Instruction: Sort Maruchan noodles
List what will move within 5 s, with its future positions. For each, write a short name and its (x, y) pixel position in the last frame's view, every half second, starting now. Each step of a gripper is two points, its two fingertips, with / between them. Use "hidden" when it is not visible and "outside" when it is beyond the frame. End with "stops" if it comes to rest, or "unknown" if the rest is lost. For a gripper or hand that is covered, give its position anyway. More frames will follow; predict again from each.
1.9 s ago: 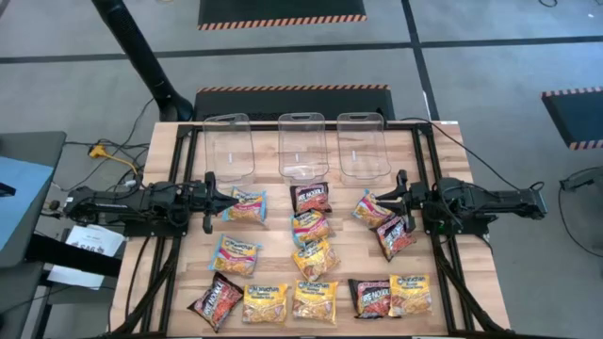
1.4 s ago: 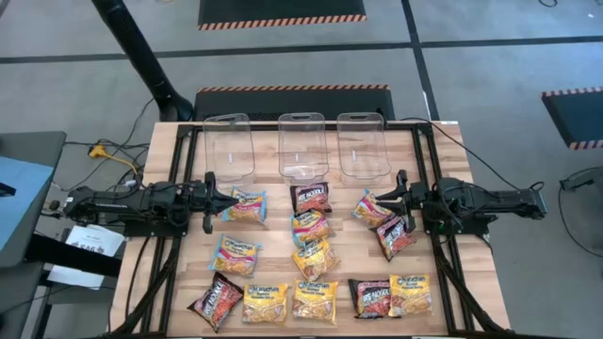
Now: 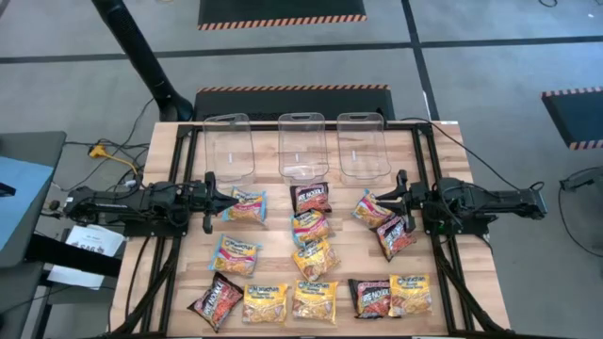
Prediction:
robot's left gripper: (239, 202)/(239, 202) (239, 202)/(239, 202) (239, 202)/(239, 202) (239, 200)/(239, 200) (239, 199)/(239, 202) (237, 191)/(237, 198) (228, 182)/(227, 189) (236, 192)/(235, 200) (242, 216)/(241, 223) (245, 219)/(245, 226) (243, 230)/(244, 238)

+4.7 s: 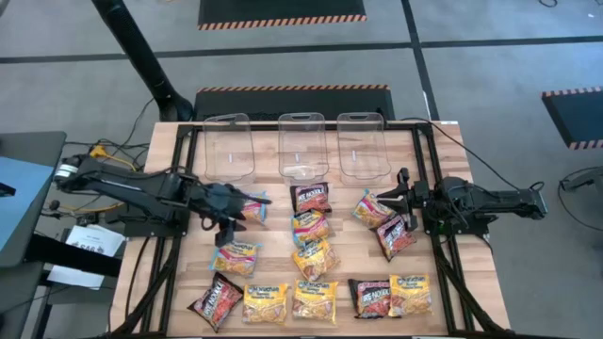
blue and pink noodle packet: (236, 255) (236, 255) (236, 255) (236, 255) (238, 257) (242, 259) (244, 261) (243, 243) (242, 203) (235, 162) (220, 127)
robot's left gripper: (247, 220)/(247, 229) (241, 235)/(242, 244) (234, 244)/(235, 253) (232, 246)/(233, 256) (236, 250)/(237, 260) (236, 251)/(238, 261) (242, 260)/(242, 260) (246, 254)/(246, 254) (250, 224)/(250, 224) (234, 158)/(234, 158) (218, 131)/(218, 131)

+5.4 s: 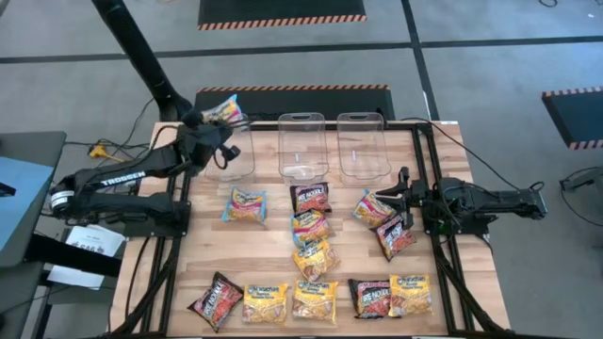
blue and pink noodle packet: (222, 116) (225, 119) (227, 123) (226, 124) (226, 128) (230, 136) (232, 140) stops
robot's left gripper: (223, 119)/(223, 119) (224, 118)/(224, 118) (228, 122)/(228, 122) (227, 124)/(227, 124) (229, 129)/(229, 129) (227, 130)/(231, 133) (243, 133)/(246, 137) (251, 146)/(253, 150) (259, 168)/(260, 173) stops
robot's right gripper: (376, 198)/(376, 193) (376, 198)/(376, 193) (376, 198)/(376, 193) (376, 198)/(376, 193) (376, 198)/(376, 193) (376, 198)/(376, 192) (386, 189)/(385, 183) (412, 173)/(412, 165) (381, 186)/(380, 173) (378, 204)/(381, 197) (377, 224)/(383, 218)

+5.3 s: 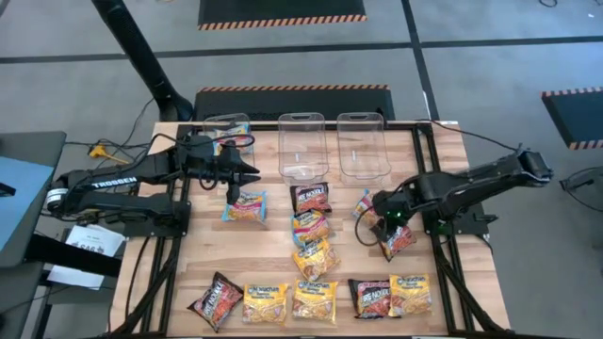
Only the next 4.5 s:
black and red noodle packet: (394, 235) (399, 237) (400, 240) (394, 240) (381, 233) (371, 217) (366, 179) (362, 143) (356, 129) (355, 131)
robot's right gripper: (379, 234)/(386, 228) (384, 244)/(389, 235) (385, 245)/(389, 239) (381, 245)/(382, 245) (376, 237)/(376, 237) (373, 219)/(373, 218) (360, 172)/(360, 172) (362, 127)/(363, 127) stops

